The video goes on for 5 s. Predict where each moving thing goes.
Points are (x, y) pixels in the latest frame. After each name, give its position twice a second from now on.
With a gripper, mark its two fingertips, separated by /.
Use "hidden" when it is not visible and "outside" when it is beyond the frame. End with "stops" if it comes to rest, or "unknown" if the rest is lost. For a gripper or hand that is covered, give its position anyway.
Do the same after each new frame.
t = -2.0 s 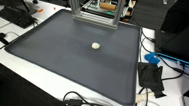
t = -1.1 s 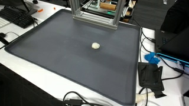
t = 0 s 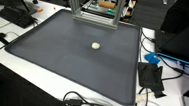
wooden dough roller: (107, 3) (105, 2) (103, 2) (101, 16) (99, 28) (98, 32) (97, 36) (96, 39) stops
robot gripper: outside outside outside outside (95, 8)/(108, 9) (93, 12)/(107, 14) (92, 17)/(105, 19) (91, 21)/(104, 23) stops

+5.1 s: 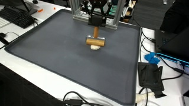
wooden dough roller: (96, 39) (96, 38) (96, 39) (96, 40) (96, 42) (96, 44) (95, 41) (95, 38) (95, 37) (95, 38) (96, 39)
robot gripper: (90, 22)/(103, 24) (91, 22)/(103, 24) (90, 23)/(104, 24) (90, 24)/(104, 25) (90, 26)/(104, 26) (90, 27)/(104, 28) (89, 25)/(103, 27) (89, 23)/(102, 25) (89, 23)/(102, 24) (89, 24)/(102, 25) (90, 25)/(103, 25)

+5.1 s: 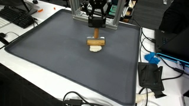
wooden dough roller: (96, 39) (96, 40) (97, 40) (97, 41) (98, 42) (99, 45) (99, 47) (99, 45) (98, 43) (97, 41) (97, 40)
robot gripper: (90, 25)/(103, 25) (90, 26)/(104, 26) (90, 26)/(104, 26) (91, 26)/(104, 27) (92, 27)/(105, 28) (93, 29)/(107, 30) (93, 30)/(107, 31) (93, 29)/(107, 30) (93, 28)/(107, 29) (92, 26)/(106, 27) (92, 26)/(105, 27)

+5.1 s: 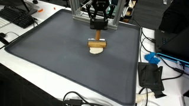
wooden dough roller: (97, 41) (97, 42) (98, 44) (98, 47) (98, 49) (98, 49) (97, 48) (96, 46) (96, 42) (95, 40) (95, 39)
robot gripper: (92, 26)/(105, 27) (92, 27)/(106, 28) (92, 29)/(106, 30) (93, 31)/(107, 32) (93, 32)/(107, 33) (93, 32)/(107, 33) (92, 31)/(106, 32) (91, 29)/(105, 31) (91, 26)/(104, 28) (91, 23)/(104, 25) (91, 23)/(104, 25)

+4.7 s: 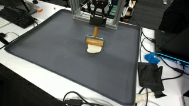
wooden dough roller: (95, 39) (95, 39) (95, 40) (94, 41) (93, 42) (93, 43) (93, 44) (94, 46) stops
robot gripper: (91, 22)/(104, 24) (91, 23)/(104, 25) (90, 23)/(103, 26) (89, 24)/(102, 26) (89, 25)/(102, 27) (89, 26)/(102, 28) (89, 27)/(103, 29) (89, 28)/(103, 30) (90, 30)/(104, 32) stops

